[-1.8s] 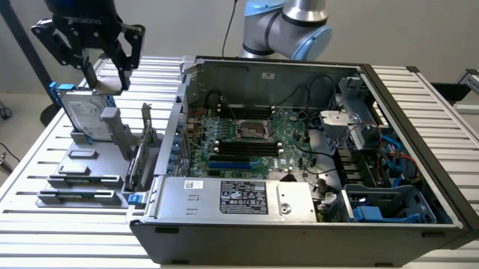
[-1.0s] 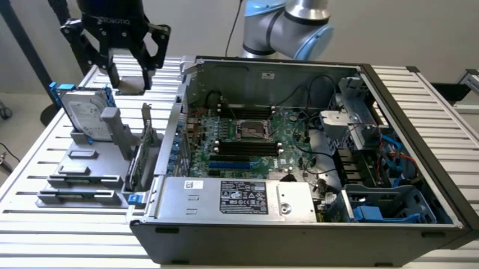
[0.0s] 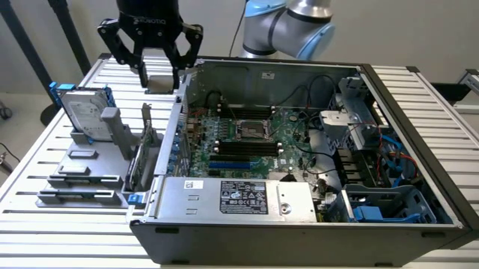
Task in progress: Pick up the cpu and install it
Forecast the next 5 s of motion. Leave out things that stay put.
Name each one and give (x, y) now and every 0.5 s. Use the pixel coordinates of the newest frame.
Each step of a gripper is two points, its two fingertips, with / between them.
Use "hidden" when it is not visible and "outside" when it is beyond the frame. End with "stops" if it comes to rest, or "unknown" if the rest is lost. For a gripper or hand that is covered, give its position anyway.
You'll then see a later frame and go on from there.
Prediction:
silver square CPU: (160, 84) (172, 83) (183, 81) (194, 79) (207, 79) (222, 81) (234, 84) (243, 86) (250, 87) (253, 90) (255, 91)
gripper: (174, 86)/(147, 85) (188, 86)/(161, 85) (200, 84)/(173, 83) (210, 81)/(184, 80) (222, 80)/(196, 80) (234, 84)/(209, 83) (245, 86)/(221, 85) (254, 88)/(231, 87) (261, 90)/(238, 89) (264, 91)/(242, 91) (265, 92)/(244, 92)

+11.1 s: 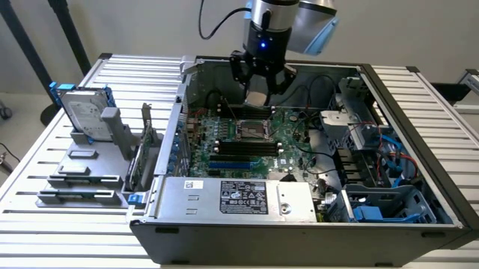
silver square CPU: (255, 99) (255, 100) (255, 101) (255, 102) (255, 103) (255, 104) (254, 105) (254, 107) (254, 108) stops
gripper: (265, 103)/(247, 98) (265, 105)/(247, 98) (265, 106)/(248, 98) (265, 107)/(249, 99) (265, 109)/(249, 99) (264, 110)/(250, 100) (264, 111)/(251, 101) (263, 113)/(252, 101) (263, 115)/(253, 102) (262, 117)/(254, 104) (261, 119)/(255, 106)

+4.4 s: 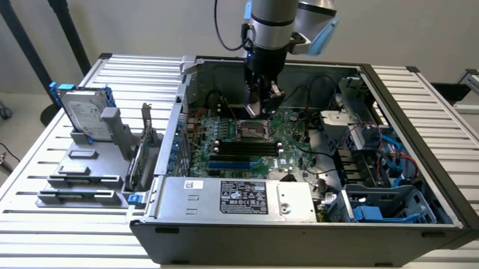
silver square CPU: (254, 109) (254, 111) (255, 112) (255, 114) (255, 116) (256, 117) (255, 118) (253, 119) stops
gripper: (262, 116)/(254, 104) (262, 118)/(255, 106) (261, 121)/(255, 108) (260, 123)/(256, 109) (259, 125)/(257, 111) (259, 125)/(258, 112) (254, 126)/(254, 113) (251, 127)/(251, 114) stops

